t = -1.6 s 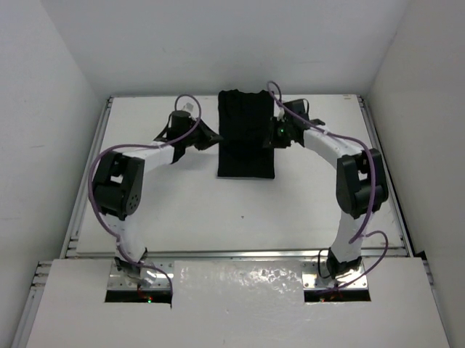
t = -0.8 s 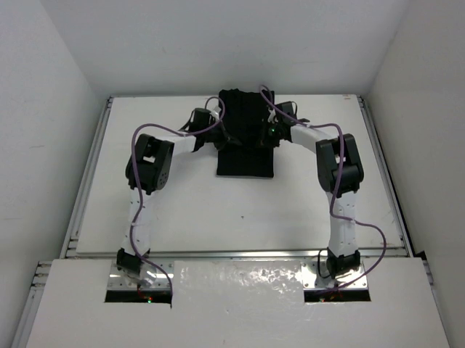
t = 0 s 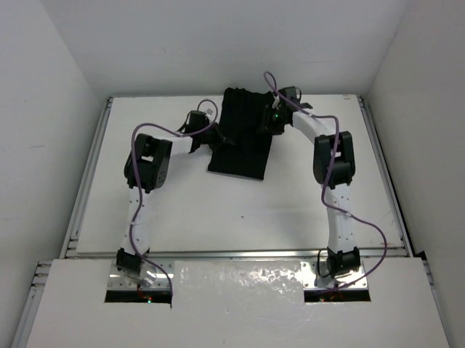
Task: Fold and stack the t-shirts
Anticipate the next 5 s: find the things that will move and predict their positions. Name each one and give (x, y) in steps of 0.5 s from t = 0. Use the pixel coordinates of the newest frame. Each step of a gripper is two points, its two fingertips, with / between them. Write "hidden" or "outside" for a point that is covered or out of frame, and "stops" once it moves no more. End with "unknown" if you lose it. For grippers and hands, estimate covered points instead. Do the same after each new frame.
black t-shirt: (243, 134) (244, 134) (244, 133) (246, 135) (252, 148) (254, 152) (252, 157) (245, 166) (243, 162) (244, 154) (244, 146)
robot's left gripper: (236, 143)/(236, 143) (217, 136)/(218, 135) (217, 168)/(218, 167) (216, 177)/(217, 177) (215, 205)/(217, 204) (222, 187)/(226, 185) (225, 195)/(225, 195) (221, 215)/(221, 215) (223, 173)/(223, 173) (221, 148)/(221, 148) (224, 134)/(224, 134)
robot's right gripper: (258, 130)/(265, 132) (264, 151)/(279, 154) (257, 172)/(269, 177) (261, 175)/(262, 176) (272, 196)/(272, 196) (272, 198)/(272, 198) (272, 199)/(272, 199) (274, 210)/(274, 210) (271, 180)/(271, 180) (268, 152)/(268, 152) (266, 138)/(266, 138)

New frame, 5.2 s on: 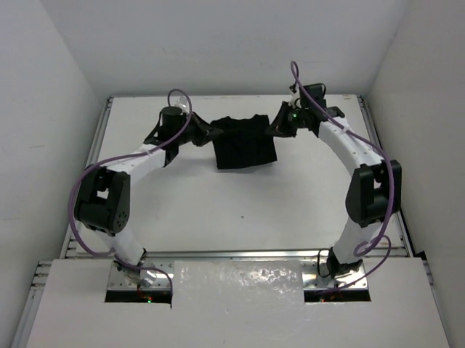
black t-shirt: (244, 142) (243, 141) (243, 137) (242, 133) (244, 129) (245, 129) (246, 130) (249, 134) (251, 174) (243, 188) (247, 184)
robot's left gripper: (223, 131)/(223, 131) (221, 125)/(221, 125) (219, 118)/(219, 118) (218, 122)/(218, 122) (219, 113)/(220, 112) (225, 120)/(227, 119) (250, 135)/(251, 134) (243, 151)/(243, 151) (240, 211)/(241, 211) (233, 173)/(235, 173) (230, 168)/(231, 167)
robot's right gripper: (265, 132)/(265, 132) (259, 120)/(259, 120) (256, 117)/(256, 117) (255, 122)/(255, 122) (255, 114)/(263, 117) (260, 102)/(266, 104) (246, 122)/(247, 123) (256, 125)/(256, 125) (259, 178)/(259, 178) (252, 181)/(253, 181) (259, 181)/(260, 182)

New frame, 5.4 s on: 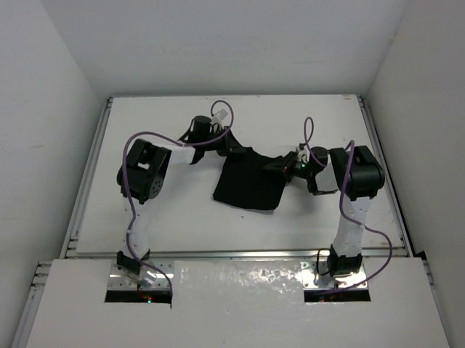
black t-shirt: (251, 180) (253, 178) (252, 179) (252, 180) (252, 178) (249, 176) (249, 174) (246, 172) stops
robot's left gripper: (246, 151)/(247, 151) (242, 157)/(243, 157) (238, 151)/(239, 150) (222, 152)/(224, 151) (226, 179)/(227, 178) (220, 172)/(221, 171) (221, 155)/(222, 154) (226, 154)/(227, 153) (225, 150)/(226, 149) (218, 148)/(219, 147) (221, 159)/(222, 158)
robot's right gripper: (263, 168)/(264, 170) (263, 158)/(264, 160) (266, 151)/(268, 153) (275, 170)/(294, 179) (260, 161)/(272, 163) (258, 164)/(279, 165) (262, 157)/(282, 157) (255, 156)/(271, 155) (258, 161)/(277, 160) (260, 155)/(279, 153) (251, 155)/(268, 152)

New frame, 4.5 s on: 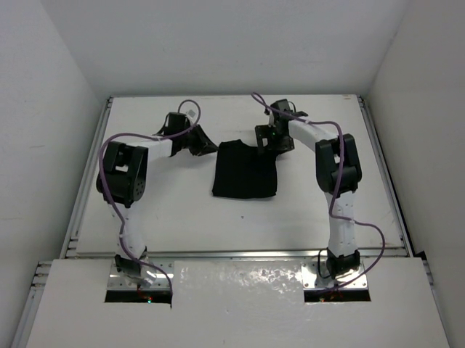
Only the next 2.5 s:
robot's left gripper: (218, 149)/(219, 149) (221, 159)/(222, 158) (216, 166)/(217, 165) (200, 147)/(201, 146) (123, 151)/(148, 137) (121, 172)/(146, 158)
robot's right gripper: (260, 155)/(279, 153) (251, 156)/(267, 152) (258, 151)/(278, 148) (264, 137)/(287, 133) (297, 172)/(325, 169) (310, 185)/(339, 183)

